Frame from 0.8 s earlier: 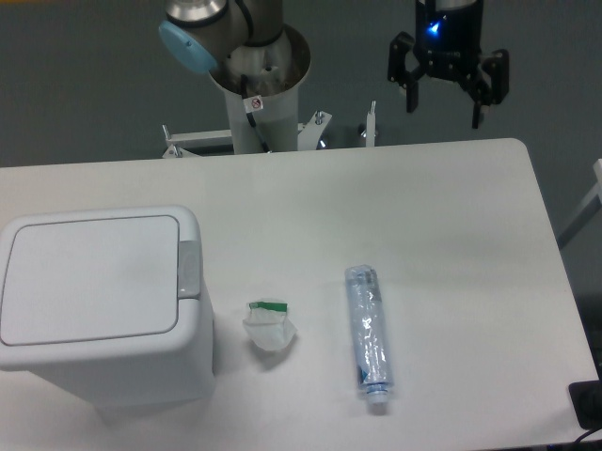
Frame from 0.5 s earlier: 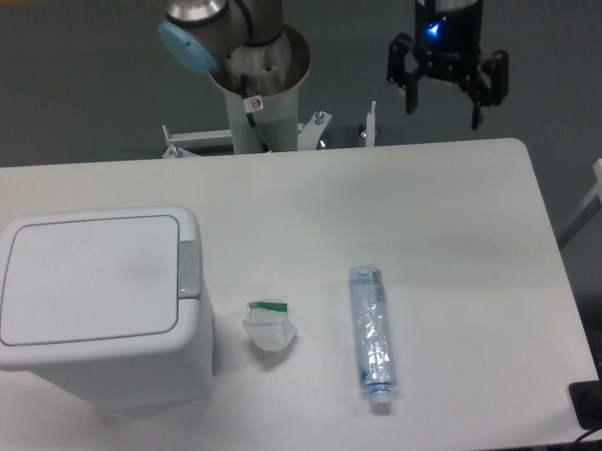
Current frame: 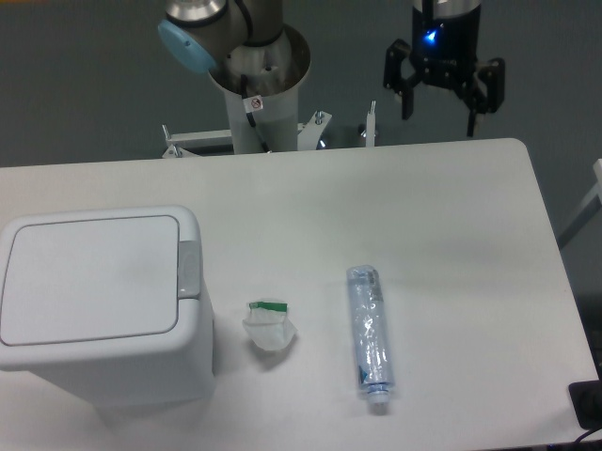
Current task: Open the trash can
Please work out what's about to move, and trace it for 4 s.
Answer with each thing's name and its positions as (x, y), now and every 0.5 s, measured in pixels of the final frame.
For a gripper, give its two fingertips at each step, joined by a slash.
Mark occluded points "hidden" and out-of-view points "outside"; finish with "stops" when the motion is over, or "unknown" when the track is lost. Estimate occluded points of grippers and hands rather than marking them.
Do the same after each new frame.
gripper: (471, 130)/(411, 115) (455, 174)/(388, 165) (394, 220)/(321, 217) (316, 257)/(245, 259) (282, 274)/(212, 272) (268, 281)/(197, 278) (267, 281)/(196, 279) (268, 284)/(198, 282) (265, 287)/(195, 284)

